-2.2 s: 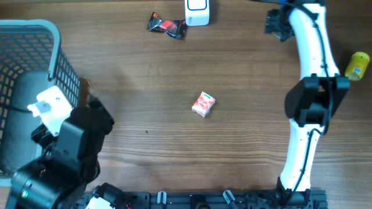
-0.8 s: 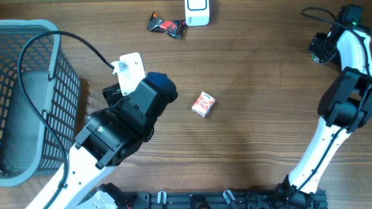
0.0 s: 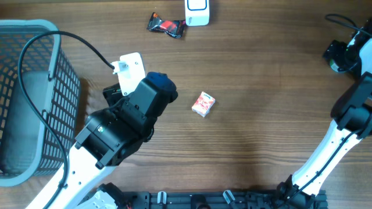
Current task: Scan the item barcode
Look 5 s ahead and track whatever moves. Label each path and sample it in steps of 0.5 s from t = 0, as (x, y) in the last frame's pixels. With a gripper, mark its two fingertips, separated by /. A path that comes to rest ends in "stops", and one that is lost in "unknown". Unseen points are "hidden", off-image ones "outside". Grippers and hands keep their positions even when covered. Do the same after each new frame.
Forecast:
red and white packet: (203, 104) (203, 104) (203, 104) (203, 104) (203, 104) (203, 104) (205, 102) hidden hidden (182, 59) (175, 55)
robot's left gripper: (122, 84)/(158, 76) (120, 86)/(156, 78) (113, 87)/(150, 79) (108, 95)/(142, 83) (81, 101)/(118, 83) (76, 104)/(113, 87) (65, 109)/(103, 90) (63, 110)/(102, 90) (63, 110)/(102, 90) (60, 110)/(99, 90) (56, 112)/(95, 92)
robot's right gripper: (327, 56)/(350, 69) (342, 48)/(367, 65) (284, 30)/(307, 46) (243, 61)/(271, 61) (218, 86)/(239, 77) (200, 109)/(219, 94) (201, 111)/(219, 95) (201, 107)/(216, 95) (193, 93)/(207, 82) (177, 57)/(192, 40) (176, 70)/(185, 47)

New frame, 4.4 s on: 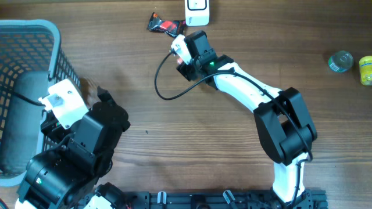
red and white packet: (184, 60) (176, 56) (170, 52) (170, 52) hidden (170, 52) hidden hidden hidden (176, 58) (195, 80)
robot's left gripper: (60, 110)/(99, 90) (56, 112)/(95, 92) (61, 111)/(99, 91) (115, 79)/(145, 63) (153, 65)/(179, 57) (153, 67)/(177, 62) (165, 57)/(189, 53) (163, 57)/(187, 53) (157, 55)/(178, 50) (164, 57)/(174, 54) (191, 91)/(200, 86)
robot's right gripper: (181, 64)/(195, 49) (175, 66)/(184, 44) (177, 72)/(196, 59) (258, 40)/(284, 47) (279, 41)/(303, 53) (278, 41)/(303, 53) stops

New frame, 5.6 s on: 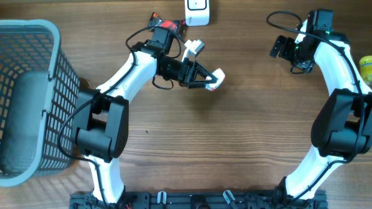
red and white packet: (215, 80) (220, 67) (216, 50) (213, 45) (206, 39) (196, 32) (204, 26) (206, 20) (195, 9) (197, 8) (199, 7)
robot's left gripper: (215, 83)/(216, 81) (222, 63)/(218, 75) (212, 40)/(209, 53) (215, 43)/(212, 57) (202, 35)/(208, 42) (182, 36)/(192, 36) (208, 31)/(210, 30) (204, 24)/(210, 23) (193, 13)/(195, 7) (198, 5)/outside (200, 12)/(197, 3)
robot's right gripper: (272, 52)/(295, 63) (274, 50)/(299, 57) (274, 50)/(300, 56) (274, 51)/(300, 57) (274, 51)/(300, 57) (273, 50)/(299, 56) (272, 50)/(297, 56) (270, 50)/(295, 56) (270, 48)/(294, 54) (270, 45)/(295, 52) (271, 44)/(295, 51)

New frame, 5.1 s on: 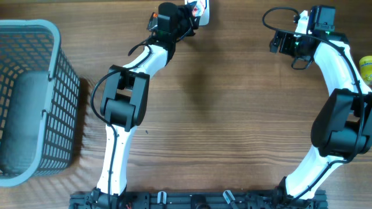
red and white packet: (199, 7) (199, 5) hidden (228, 6) (247, 42) (268, 81) (271, 84) stops
robot's left gripper: (200, 12)/(197, 3) (200, 9)/(198, 1) outside (227, 6)/(227, 3) (239, 42)/(242, 40) (253, 76)/(271, 80) (221, 41)/(249, 47) (132, 8)/(176, 6) (87, 27)/(129, 20) (104, 26)/(138, 23) (124, 24)/(153, 22)
robot's right gripper: (271, 44)/(295, 51) (270, 45)/(295, 52) (268, 45)/(293, 52) (268, 48)/(292, 55) (310, 30)/(336, 41) (335, 7)/(363, 21) (334, 10)/(361, 24) (276, 50)/(303, 63) (261, 76)/(285, 90) (256, 80)/(278, 94) (261, 82)/(275, 91)

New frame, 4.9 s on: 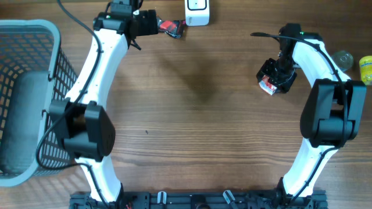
red and white packet: (270, 84) (275, 86) (297, 87) (310, 89) (318, 92) (325, 95) (328, 96) stops
black and red wrapper: (166, 26) (166, 26) (166, 26) (167, 25) (169, 25) (171, 25) (171, 24) (171, 24) (171, 24) (171, 24) (162, 60)
robot's left gripper: (123, 24)/(152, 22) (139, 33)/(164, 32) (145, 35)/(169, 33) (149, 21)/(172, 17) (157, 24)/(180, 21) (154, 34)/(168, 32) (148, 42)/(171, 40) (144, 32)/(167, 26) (144, 17)/(167, 12) (144, 22)/(167, 19) (146, 34)/(169, 35)
robot's right gripper: (260, 82)/(275, 91) (266, 85)/(273, 89) (287, 83)/(292, 87) (317, 92)/(321, 97) (315, 87)/(333, 107) (321, 91)/(339, 113) (321, 91)/(339, 112) (321, 90)/(339, 112) (322, 89)/(339, 111) (320, 88)/(337, 110) (319, 88)/(336, 109)

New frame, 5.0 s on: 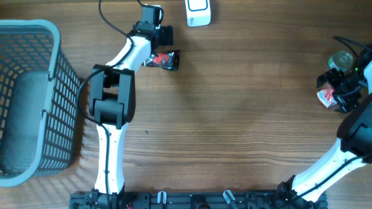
black and red wrapper: (162, 60) (158, 68) (156, 72) (156, 72) (156, 72) (156, 72) (156, 72) (156, 72) (156, 72) (157, 74) (156, 80)
robot's left gripper: (146, 34)/(169, 35) (148, 57)/(173, 58) (143, 58)/(168, 43) (152, 66)/(169, 42) (154, 71)/(172, 50) (150, 94)/(157, 68) (149, 83)/(155, 57) (146, 85)/(153, 61) (150, 80)/(155, 66) (152, 85)/(158, 70) (154, 85)/(157, 79)
robot's right gripper: (319, 88)/(336, 109) (319, 87)/(336, 109) (319, 85)/(336, 107) (316, 85)/(333, 107) (329, 61)/(351, 83) (299, 45)/(325, 59) (289, 46)/(315, 59) stops

